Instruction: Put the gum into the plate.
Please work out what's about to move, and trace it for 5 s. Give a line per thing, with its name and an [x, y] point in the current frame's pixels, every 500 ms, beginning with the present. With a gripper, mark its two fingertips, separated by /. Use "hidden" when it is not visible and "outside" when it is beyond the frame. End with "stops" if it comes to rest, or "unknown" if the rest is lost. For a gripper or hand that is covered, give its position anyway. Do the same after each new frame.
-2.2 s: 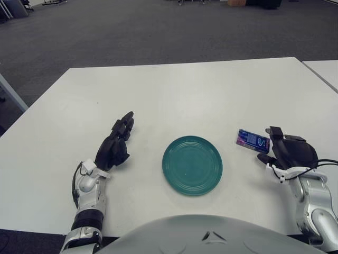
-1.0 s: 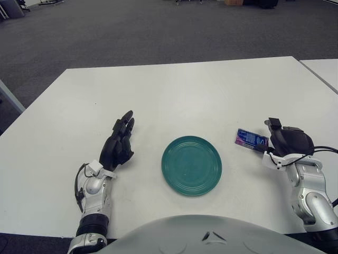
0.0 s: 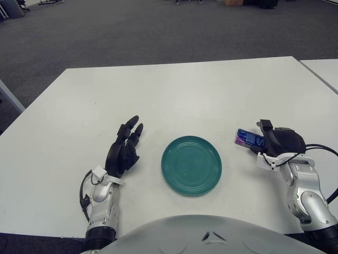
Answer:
blue gum pack: [252, 141] [252, 141] [252, 141] [252, 141] [252, 141] [253, 141] [255, 143] [256, 143] [260, 144] [268, 123] [239, 123]
left gripper: [130, 141]/[138, 116] [131, 142]/[138, 118] [128, 141]/[136, 118] [125, 140]/[134, 119] [124, 138]/[133, 120] [124, 137]/[132, 120] [122, 136]/[130, 119] [123, 137]/[132, 117] [125, 137]/[134, 119] [124, 137]/[133, 119] [123, 135]/[130, 115]
right gripper: [250, 148]/[257, 124] [247, 147]/[252, 122] [243, 147]/[248, 122] [241, 148]/[245, 123] [241, 151]/[245, 127] [242, 152]/[247, 130] [244, 152]/[250, 132] [245, 153]/[251, 132] [248, 153]/[255, 133] [256, 134]/[258, 110] [229, 135]/[226, 112]

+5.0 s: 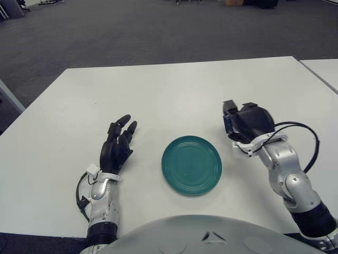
blue gum pack: [239, 123] [214, 126] [201, 135] [196, 142] [193, 147] [190, 148] [186, 145] [181, 142] stops
teal plate: [192, 166] [192, 166] [192, 166] [189, 177] [186, 185] [185, 188] stops
left gripper: [123, 135]/[130, 115] [125, 134]/[132, 115] [132, 131]/[137, 112] [133, 131]/[138, 112] [134, 130]/[140, 112] [135, 129]/[141, 113] [137, 129]/[143, 113] [139, 128]/[145, 113] [139, 128]/[146, 113] stops
right gripper: [229, 135]/[226, 112] [205, 138]/[200, 116] [196, 147]/[189, 125] [193, 154]/[182, 132] [191, 159]/[179, 138] [189, 160]/[179, 140] [188, 159]/[179, 138] [186, 158]/[179, 136] [185, 158]/[178, 136] [186, 156]/[179, 134] [189, 146]/[182, 124]

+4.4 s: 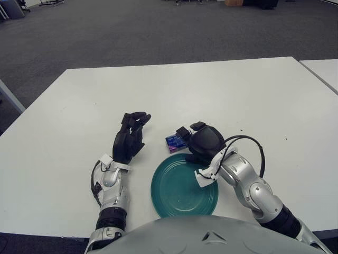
left gripper: [139, 128]/[146, 113] [140, 129]/[147, 115] [140, 131]/[148, 116] [143, 135]/[150, 119] [145, 139]/[152, 122] [147, 142]/[153, 123] [146, 142]/[152, 123] [147, 142]/[152, 123] [151, 144]/[156, 125] stops
right gripper: [185, 158]/[178, 135] [188, 148]/[181, 126] [191, 138]/[184, 116] [191, 139]/[185, 117] [191, 140]/[185, 118] [190, 142]/[184, 120] [189, 148]/[183, 125] [190, 151]/[185, 128] stops

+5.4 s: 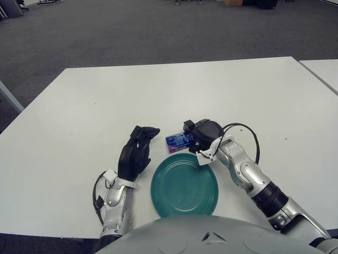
blue gum pack: [180, 141] [180, 141] [180, 139] [183, 135] [192, 123] [193, 120] [193, 127] [192, 134] [190, 140] [188, 145] [187, 152]
left gripper: [147, 146]/[159, 130] [149, 147]/[160, 132] [151, 146]/[159, 131] [149, 144]/[157, 130] [145, 140]/[154, 127] [141, 135]/[150, 121] [139, 132]/[146, 117] [139, 131]/[145, 115] [139, 130]/[144, 113] [139, 129]/[143, 111] [140, 128]/[142, 110]
right gripper: [189, 149]/[185, 131] [189, 148]/[185, 129] [189, 147]/[185, 128] [192, 143]/[188, 124] [199, 130]/[193, 112] [195, 131]/[187, 111] [196, 140]/[186, 118] [197, 147]/[185, 125] [196, 152]/[183, 130] [194, 158]/[180, 135] [195, 165]/[179, 141]

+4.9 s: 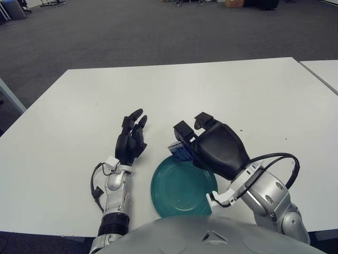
blue gum pack: [186, 150] [192, 162] [196, 166] [192, 169] [191, 174] [196, 175] [201, 175] stops
left gripper: [139, 129]/[142, 110] [140, 128]/[144, 110] [142, 128]/[146, 110] [142, 128]/[145, 110] [143, 130]/[151, 111] [144, 131]/[154, 112] [145, 130]/[155, 112] [145, 130]/[155, 111] [144, 130]/[154, 112] [140, 132]/[151, 113] [135, 134]/[147, 114]
right gripper: [193, 162]/[178, 139] [200, 175]/[182, 151] [205, 179]/[184, 154] [197, 178]/[180, 149] [196, 182]/[175, 144] [198, 183]/[172, 138] [199, 182]/[172, 137] [198, 183]/[171, 138] [195, 185]/[168, 139] [189, 182]/[167, 136] [182, 182]/[163, 135]

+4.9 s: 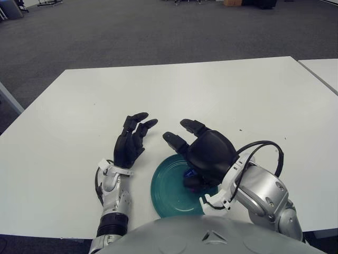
left gripper: [136, 134]/[148, 114] [132, 136]/[145, 116] [129, 137]/[142, 117] [129, 137]/[142, 118] [131, 140]/[145, 119] [133, 143]/[146, 121] [134, 143]/[147, 122] [134, 143]/[147, 122] [134, 143]/[147, 122] [136, 143]/[149, 122] [137, 143]/[149, 122]
right gripper: [183, 182]/[163, 135] [179, 182]/[161, 135] [177, 182]/[159, 135] [178, 182]/[160, 135] [185, 183]/[166, 135] [188, 183]/[171, 135] [190, 184]/[172, 135] [190, 184]/[172, 135] [190, 184]/[172, 135] [192, 184]/[173, 136] [194, 185]/[174, 136]

